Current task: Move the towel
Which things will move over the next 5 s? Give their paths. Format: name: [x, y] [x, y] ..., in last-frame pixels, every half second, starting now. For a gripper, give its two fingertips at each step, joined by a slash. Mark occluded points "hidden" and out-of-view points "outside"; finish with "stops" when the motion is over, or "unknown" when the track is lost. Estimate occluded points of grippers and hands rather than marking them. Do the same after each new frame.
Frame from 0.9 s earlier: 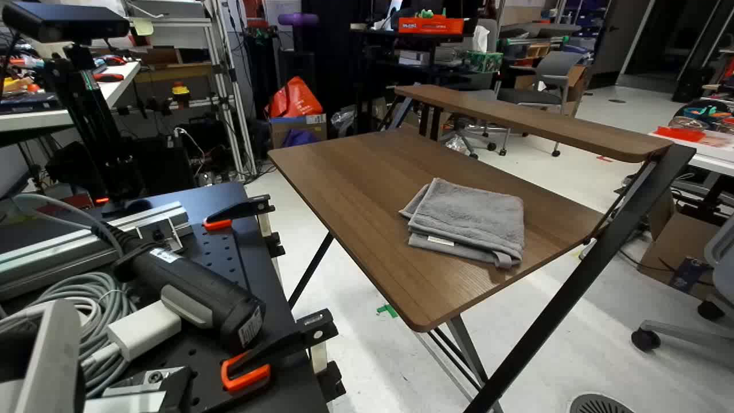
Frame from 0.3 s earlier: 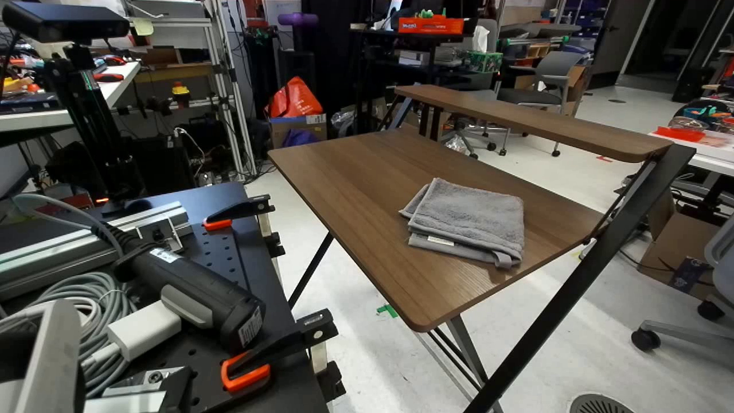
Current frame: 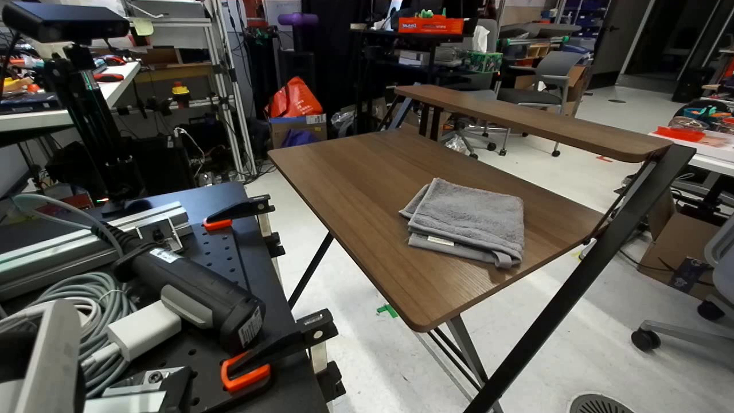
gripper: outside outside outside outside outside outside outside outside [396, 63]/[394, 53] [444, 135]/[453, 116] [463, 189]/[479, 170]

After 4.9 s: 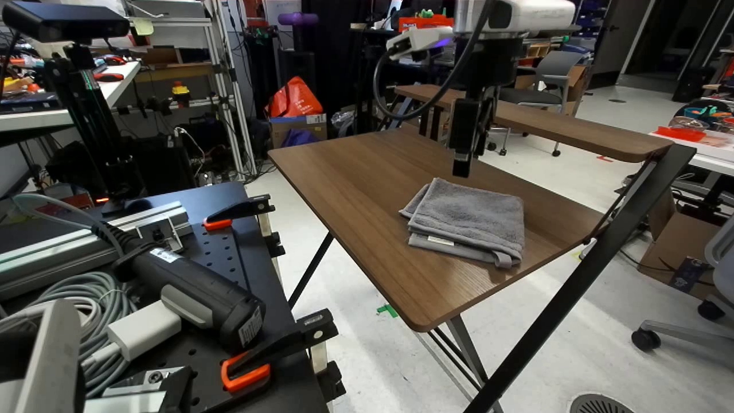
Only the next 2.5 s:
folded gray towel: [464, 220] [464, 220] [452, 211] [437, 199] [404, 176] [389, 168]
gripper: [461, 175]/[475, 156] [465, 220]/[483, 200] [458, 234]/[474, 215] [435, 214]/[447, 198] [402, 182]/[408, 170] [388, 174]/[390, 162]

